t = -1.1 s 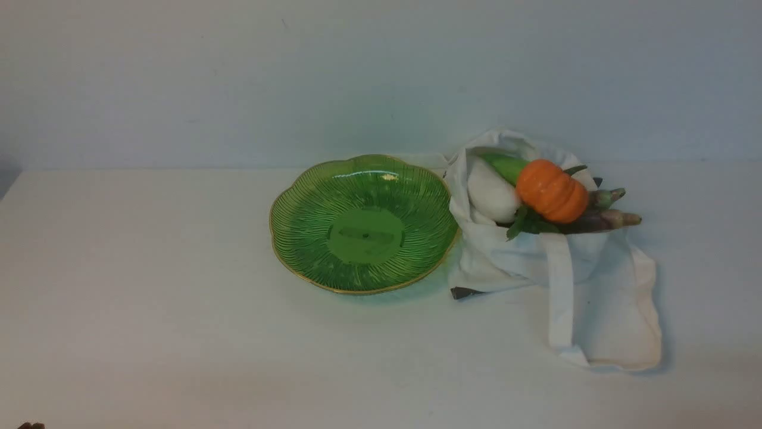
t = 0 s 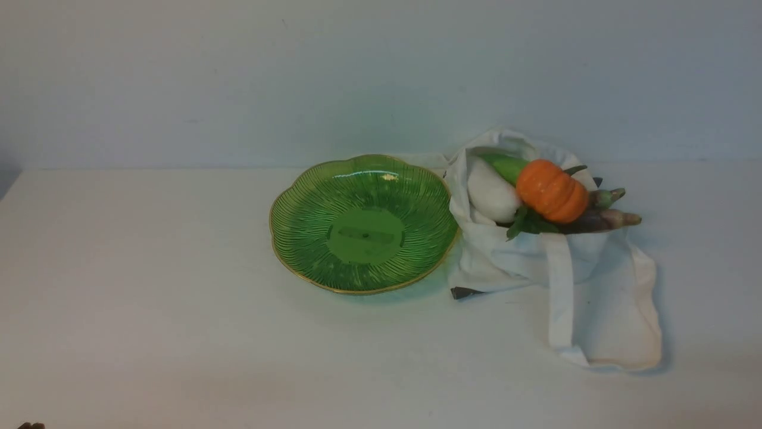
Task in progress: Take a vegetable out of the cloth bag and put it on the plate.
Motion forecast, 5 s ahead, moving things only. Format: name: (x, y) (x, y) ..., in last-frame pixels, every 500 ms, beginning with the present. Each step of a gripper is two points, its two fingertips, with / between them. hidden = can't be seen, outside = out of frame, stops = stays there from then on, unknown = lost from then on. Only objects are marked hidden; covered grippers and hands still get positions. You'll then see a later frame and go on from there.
small orange pumpkin: (552, 192) (552, 192) (552, 192) (552, 192) (552, 192) (552, 192) (546, 189) (501, 165) (456, 141) (394, 171) (376, 185)
robot's right gripper: outside outside outside (741, 248)/(741, 248) (563, 184)/(572, 185) (510, 172)/(534, 165) (514, 187)/(561, 164) (525, 194)/(558, 173) (482, 109)/(522, 100) (366, 163)/(403, 145) (369, 90)/(416, 64)

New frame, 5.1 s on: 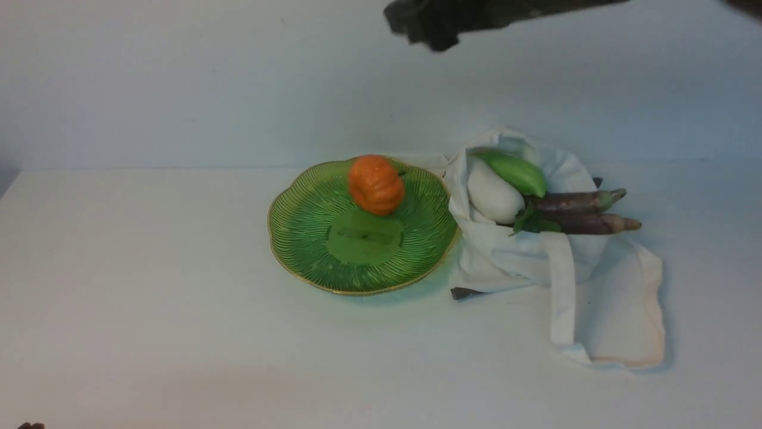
small orange pumpkin: (376, 185) (396, 179) (398, 182) (400, 184) stops
robot's right gripper: (396, 14)/outside outside outside outside outside outside outside stops

